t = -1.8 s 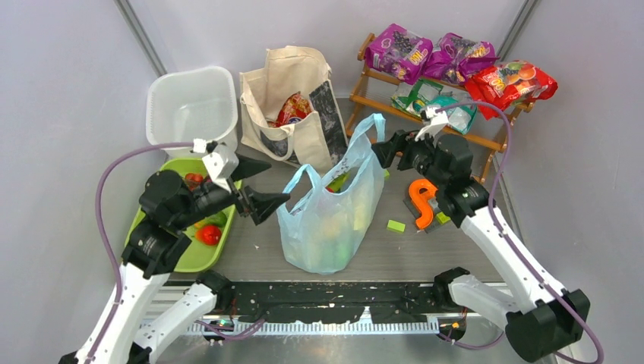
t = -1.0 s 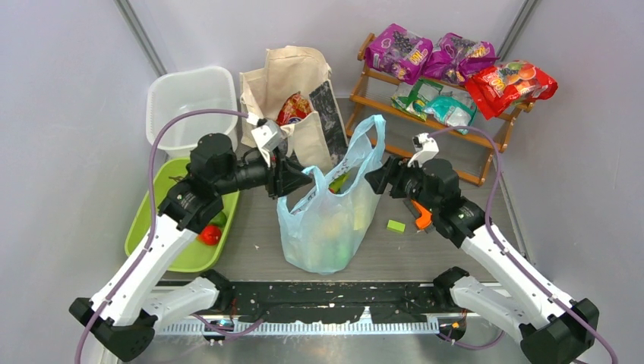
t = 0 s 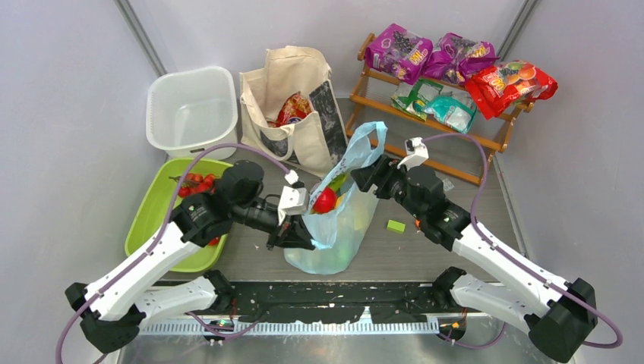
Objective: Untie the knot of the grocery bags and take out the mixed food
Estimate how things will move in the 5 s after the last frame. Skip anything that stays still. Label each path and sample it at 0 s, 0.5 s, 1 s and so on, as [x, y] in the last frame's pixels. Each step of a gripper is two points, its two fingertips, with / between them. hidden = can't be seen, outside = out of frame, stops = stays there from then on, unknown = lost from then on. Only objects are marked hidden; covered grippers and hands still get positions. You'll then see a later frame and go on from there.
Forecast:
light blue plastic bag: [333, 210] [334, 211] [336, 212] [336, 211] [335, 206] [343, 202] [348, 201] [349, 201] [351, 198] [354, 194] [349, 207]
yellow napa cabbage: [357, 202] [354, 200] [353, 197] [354, 195] [357, 194] [355, 189] [354, 186] [355, 185] [361, 183] stops
robot's left gripper: [316, 246]/[316, 247] [318, 235]/[314, 270] [314, 151]/[334, 176] [325, 171]/[349, 188] [323, 177]/[323, 177] [288, 157]/[289, 157] [286, 153]/[308, 161] [335, 155]/[353, 181] [352, 186]/[355, 191] [342, 245]/[342, 246] [330, 290]/[330, 290]
robot's right gripper: [352, 173]/[370, 176] [355, 187]/[356, 187] [368, 192]/[369, 192] [371, 193]/[371, 193] [378, 182]/[378, 182] [420, 165]/[420, 165] [407, 168]/[429, 172] [403, 170]/[430, 170] [392, 175]/[416, 169] [373, 189]/[388, 180] [350, 200]/[369, 195]

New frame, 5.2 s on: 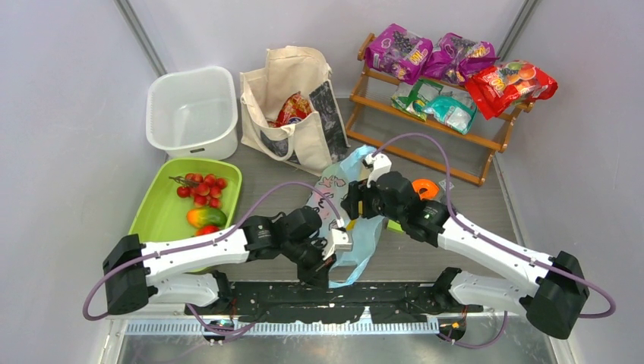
yellow lemon: [349, 224] [347, 220] [346, 218] [344, 218] stops
robot's left gripper: [328, 288]/[328, 288] [329, 254]/[337, 278] [328, 202]/[347, 231] [321, 199]/[333, 209] [305, 200]/[305, 201] [308, 201]/[308, 201] [298, 197]/[298, 197] [298, 195]/[299, 195] [304, 178]/[327, 192] [327, 173]/[342, 183] [338, 156]/[339, 157]
robot's right gripper: [342, 204]/[361, 197] [347, 196]/[369, 187] [355, 197]/[372, 190] [353, 199]/[371, 190] [339, 202]/[356, 193] [319, 201]/[340, 191] [314, 208]/[338, 197] [328, 218]/[352, 208] [331, 215]/[354, 203] [331, 218]/[354, 207] [320, 206]/[342, 197]

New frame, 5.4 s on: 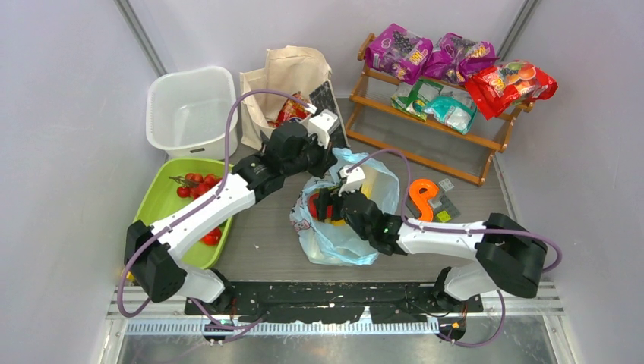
red bell pepper: [320, 206] [322, 209] [337, 196] [339, 200] [279, 199] [232, 196] [222, 198] [218, 202] [217, 205] [219, 206] hidden
robot's left gripper: [335, 159]/[336, 159] [335, 156]/[336, 157] [322, 148]/[330, 153] [269, 131]/[298, 147] [198, 174]/[233, 173] [154, 189]/[190, 175] [156, 188]/[192, 174] [158, 187]/[195, 174] [159, 187]/[195, 174] [213, 173]/[246, 177] [274, 179]/[298, 196]
robot's right gripper: [314, 200]/[336, 193] [308, 204]/[328, 199] [327, 197]/[348, 189] [340, 205]/[358, 190] [265, 204]/[282, 182] [220, 204]/[234, 187] [204, 197]/[218, 180] [207, 195]/[222, 174] [223, 212]/[236, 187] [271, 210]/[288, 185] [335, 205]/[358, 193]

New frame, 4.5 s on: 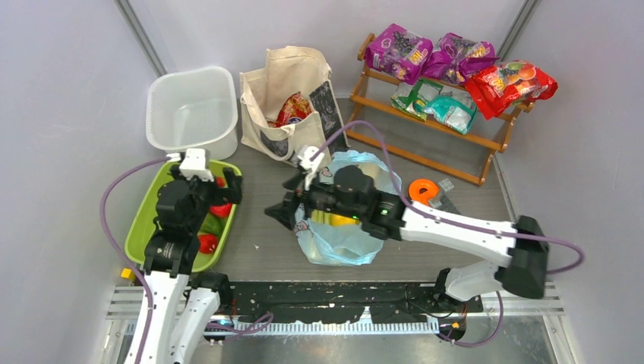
yellow lemon: [342, 217] [342, 217] [342, 217] [342, 218] [342, 217] [354, 211] [366, 206] [365, 198] [360, 190] [355, 183] [350, 187]
yellow napa cabbage: [360, 182] [360, 182] [360, 184] [360, 187] [358, 191] [355, 198] [352, 206] [349, 206] [347, 202] stops
robot's left gripper: [209, 173]/[242, 176] [272, 179]/[296, 196] [297, 194]/[317, 210] [310, 210]/[310, 210] [310, 211]/[310, 211] [310, 212]/[310, 212] [312, 196]/[312, 197] [316, 197]/[321, 203] [298, 181]/[315, 208] [310, 173]/[326, 199] [323, 194]/[337, 219]
robot's right gripper: [266, 210]/[283, 184] [333, 204]/[356, 191] [338, 211]/[361, 201] [334, 219]/[361, 210] [331, 219]/[353, 213] [338, 202]/[357, 199] [348, 210]/[362, 201] [349, 197]/[365, 189] [352, 178]/[368, 169] [339, 188]/[353, 181] [332, 197]/[345, 197]

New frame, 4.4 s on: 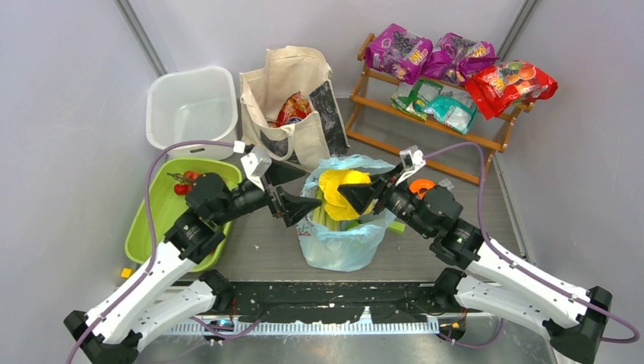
yellow lemon: [355, 183] [351, 187] [347, 191] [343, 194] [341, 196] [324, 192] [243, 177] hidden hidden hidden hidden
yellow napa cabbage: [344, 199] [344, 202] [344, 205] [344, 208] stops
robot's left gripper: [306, 173]/[321, 200] [325, 195]/[338, 219] [333, 192]/[347, 221] [339, 188]/[354, 211] [342, 190]/[355, 211] [316, 184]/[333, 204] [233, 167]/[258, 174] [168, 201]/[192, 188] [153, 217]/[179, 200] [154, 215]/[184, 197] [187, 180]/[221, 176]
robot's right gripper: [341, 186]/[355, 178] [331, 198]/[345, 197] [334, 192]/[344, 195] [333, 191]/[342, 194] [336, 189]/[348, 193] [360, 180]/[376, 180] [377, 178]/[396, 178] [388, 179]/[408, 180] [390, 181]/[411, 181] [389, 183]/[411, 184] [383, 184]/[406, 179]

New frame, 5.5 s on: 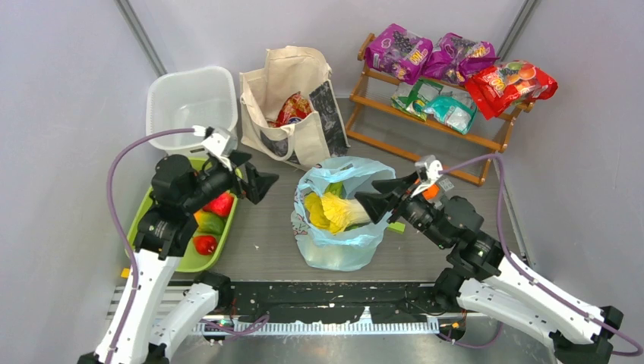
yellow napa cabbage: [340, 211] [340, 211] [337, 210] [336, 208] [335, 206] [342, 199] [348, 195] [352, 188] [356, 149] [338, 134] [316, 139]
robot's left gripper: [253, 155]/[279, 174] [310, 168]/[328, 193] [320, 177]/[320, 177] [314, 171]/[314, 172] [310, 171]/[311, 172] [304, 172]/[305, 172] [306, 175]/[307, 175] [301, 171]/[310, 178] [285, 160]/[308, 188] [292, 151]/[312, 189] [308, 144]/[325, 179]
robot's right gripper: [354, 194]/[370, 182] [333, 206]/[355, 193] [326, 214]/[351, 197] [323, 219]/[342, 197] [331, 205]/[332, 203] [345, 188]/[347, 186] [364, 178]/[367, 177] [359, 178]/[361, 176] [377, 132]/[379, 131] [349, 120]/[351, 119] [320, 130]/[321, 131]

